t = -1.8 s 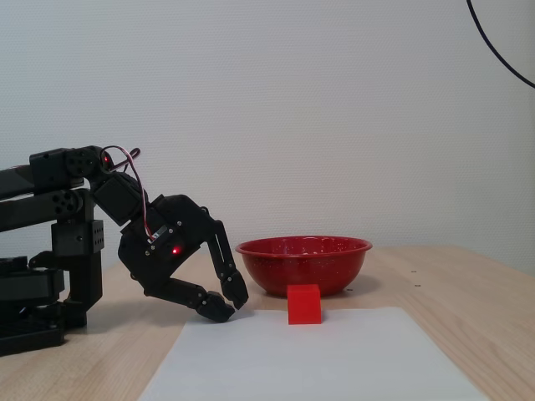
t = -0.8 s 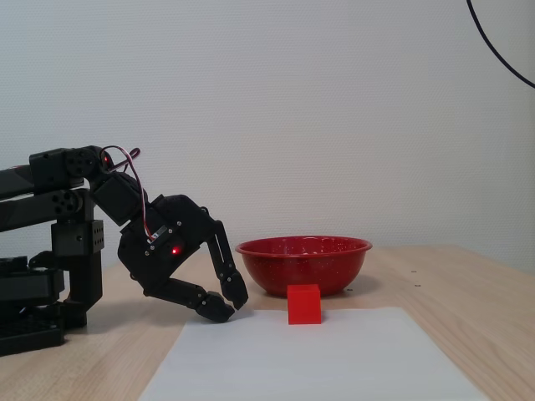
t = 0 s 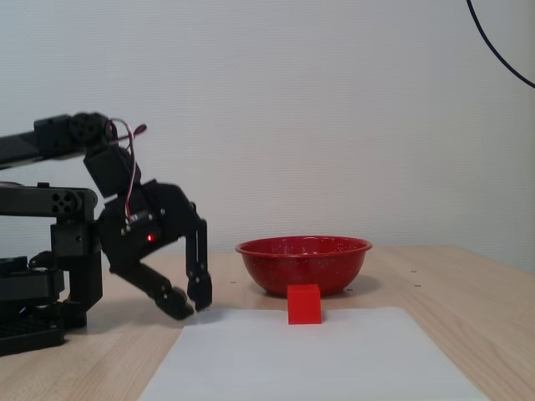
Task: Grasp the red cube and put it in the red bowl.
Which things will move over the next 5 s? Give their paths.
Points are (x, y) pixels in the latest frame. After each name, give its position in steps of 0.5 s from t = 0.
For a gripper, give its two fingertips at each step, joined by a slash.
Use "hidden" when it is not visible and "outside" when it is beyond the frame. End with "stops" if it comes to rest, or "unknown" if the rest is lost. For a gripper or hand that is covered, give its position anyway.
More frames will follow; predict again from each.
black robot gripper: (190, 315)/(199, 311) (198, 280)/(207, 276) (216, 252)/(227, 250) (229, 252)/(259, 247) (231, 262)/(294, 254) (234, 269)/(322, 259) (244, 279)/(332, 269) (249, 291)/(339, 286) (246, 302)/(335, 302) (253, 307)/(342, 308) (261, 311)/(347, 311)

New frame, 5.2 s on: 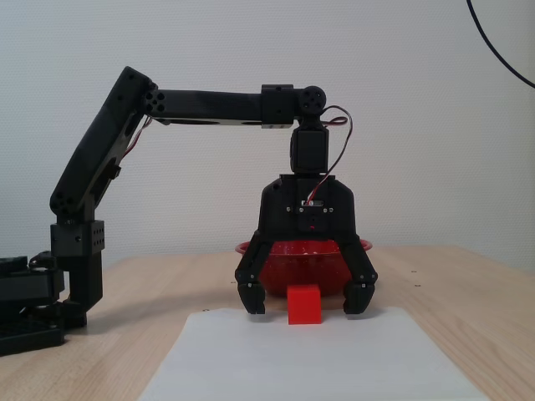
red cube: (304, 304) (304, 304) (304, 304) (318, 303) (327, 277) (325, 235) (318, 190) (287, 202) hidden hidden hidden
black robot gripper: (262, 313)/(348, 313) (267, 315)/(349, 314) (281, 315)/(354, 312) (298, 316)/(338, 316) (309, 288)/(349, 286) (308, 249)/(345, 241) (304, 206)/(338, 193) (273, 216)/(306, 206) (273, 226)/(305, 214) (278, 212)/(300, 204) (284, 197)/(295, 194)

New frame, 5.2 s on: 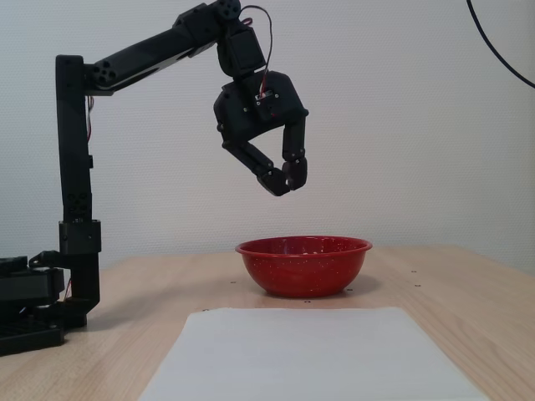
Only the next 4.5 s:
black robot gripper: (287, 191)/(293, 190) (279, 184)/(286, 180) (256, 216)/(264, 210) (253, 266)/(261, 260) (252, 298)/(259, 291) (248, 304)/(255, 298) (232, 316)/(237, 311) stops

